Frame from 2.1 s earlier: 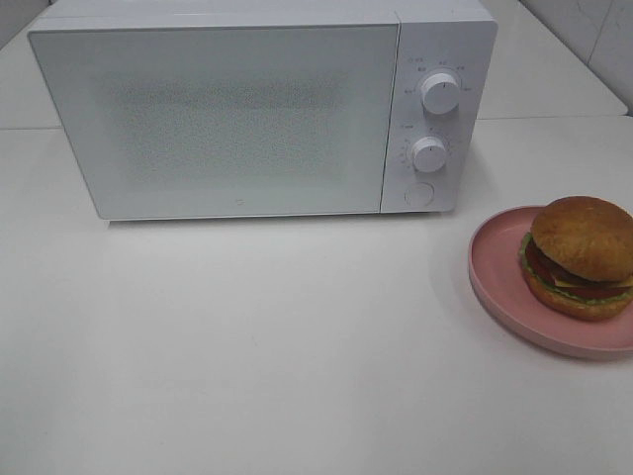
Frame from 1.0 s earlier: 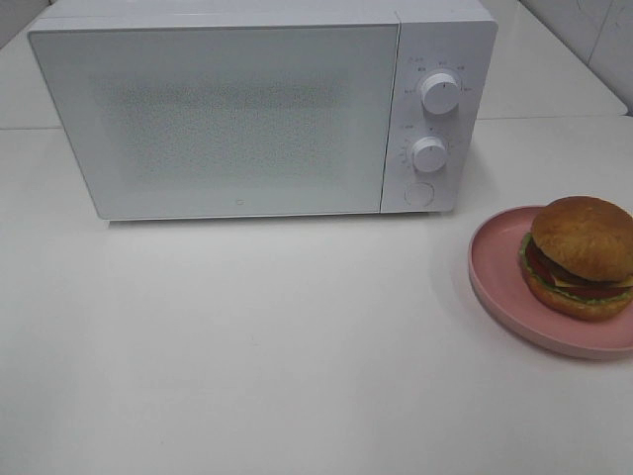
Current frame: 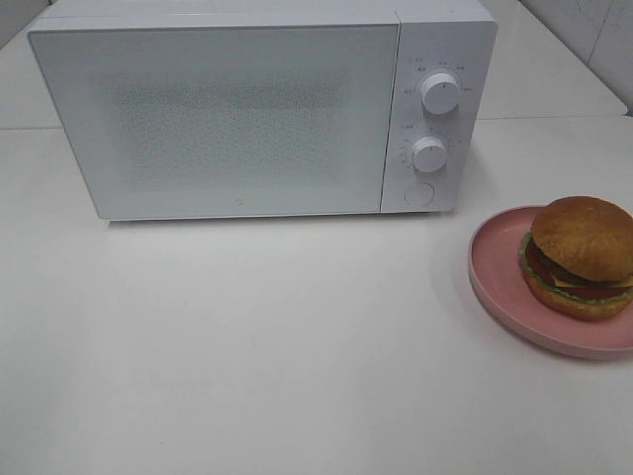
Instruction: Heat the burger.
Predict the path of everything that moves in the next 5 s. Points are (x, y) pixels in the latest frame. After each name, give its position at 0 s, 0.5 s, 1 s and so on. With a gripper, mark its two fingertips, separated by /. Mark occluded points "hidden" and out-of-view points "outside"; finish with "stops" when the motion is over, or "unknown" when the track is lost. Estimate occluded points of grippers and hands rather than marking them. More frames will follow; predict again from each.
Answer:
black robot gripper: outside outside outside outside outside outside (362, 189)/(366, 185) (354, 175)/(358, 176) (362, 177)/(366, 180) (370, 195)/(373, 199) (385, 192)/(388, 197)

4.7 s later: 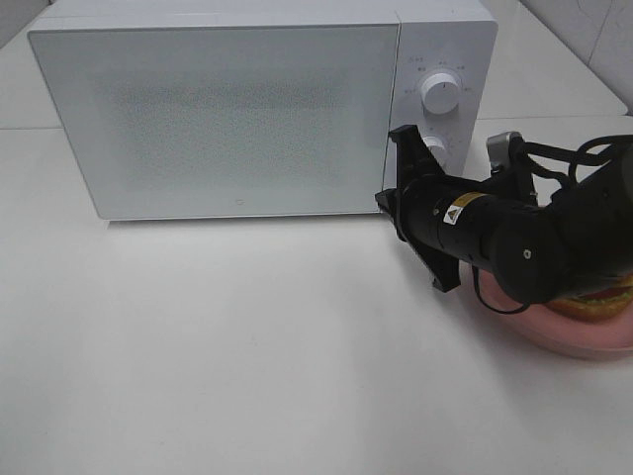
black robot gripper: (376, 195)/(379, 199) (392, 191)/(394, 195) (403, 187)/(405, 192) (400, 185)/(402, 190) (405, 186)/(407, 191) (410, 187)/(412, 192) (410, 189)/(412, 194) stops

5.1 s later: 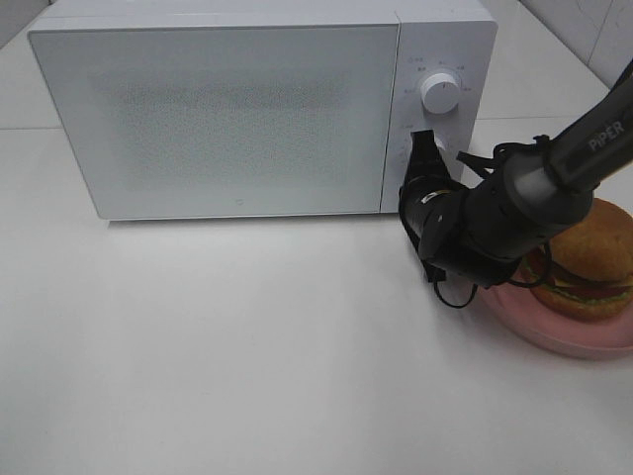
white microwave door: (226, 123) (226, 123) (209, 140) (168, 183) (129, 221) (117, 228) stops
black robot gripper: (413, 193)/(415, 197) (416, 192)/(418, 196) (415, 190)/(416, 194) (407, 188)/(409, 193) (392, 186)/(394, 191) (351, 187)/(354, 189) (320, 208)/(324, 206) (335, 243)/(340, 241) (353, 264)/(360, 260) (341, 288)/(405, 262) (390, 289)/(458, 251)

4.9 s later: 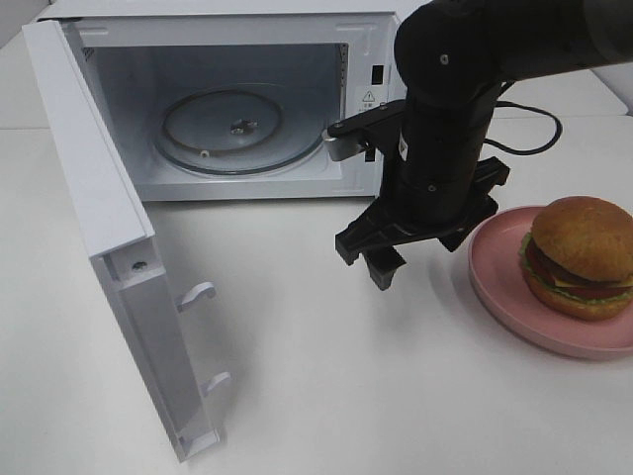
pink plate: (572, 283) (572, 283) (572, 283) (572, 283) (572, 274) (559, 280) (544, 292) (510, 297) (433, 289) (361, 270) (327, 244)
burger: (582, 257) (582, 257) (582, 257) (582, 257) (575, 247) (564, 252) (553, 261) (514, 264) (427, 256) (354, 239) (321, 213)
black robot gripper: (383, 290)/(451, 251) (418, 284)/(486, 251) (435, 304)/(500, 271) (443, 319)/(496, 287) (480, 314)/(499, 296) (486, 322)/(497, 308) (483, 334)/(493, 321) (478, 351)/(484, 336) (450, 355)/(452, 337) (406, 330)/(409, 313) (382, 301)/(386, 285)

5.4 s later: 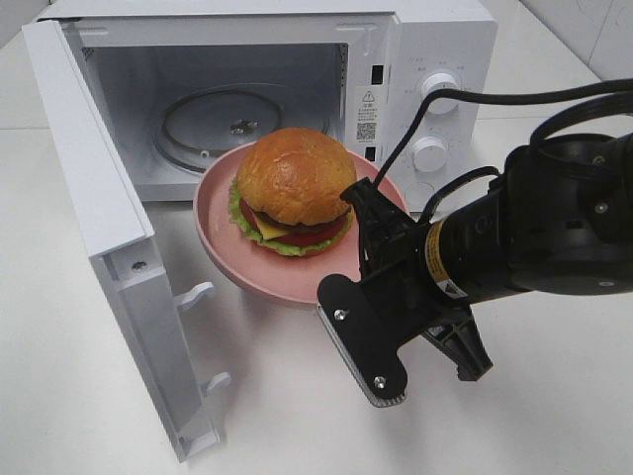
pink plate: (301, 224) (261, 205) (244, 195) (237, 181) (234, 163) (230, 146) (237, 142) (247, 142) (257, 142) stops
burger: (294, 192) (253, 175) (234, 168) (228, 154) (226, 135) (225, 115) (232, 112) (242, 113) (252, 115) stops
black robot gripper: (363, 278)/(367, 263) (326, 255)/(331, 241) (307, 240)/(312, 227) (294, 224)/(299, 211) (283, 206)/(288, 193) (272, 188)/(276, 176) (270, 184)/(273, 172) (270, 183)/(273, 171) (270, 182)/(272, 170) (265, 181)/(276, 166) (259, 181)/(285, 159)

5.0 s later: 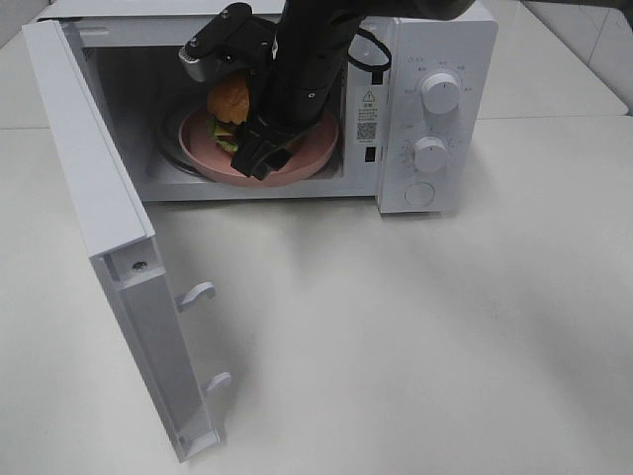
black robot gripper: (259, 179)/(281, 161) (273, 199)/(319, 169) (294, 214)/(350, 189) (413, 197)/(475, 174) (556, 185)/(623, 167) outside outside outside outside outside outside

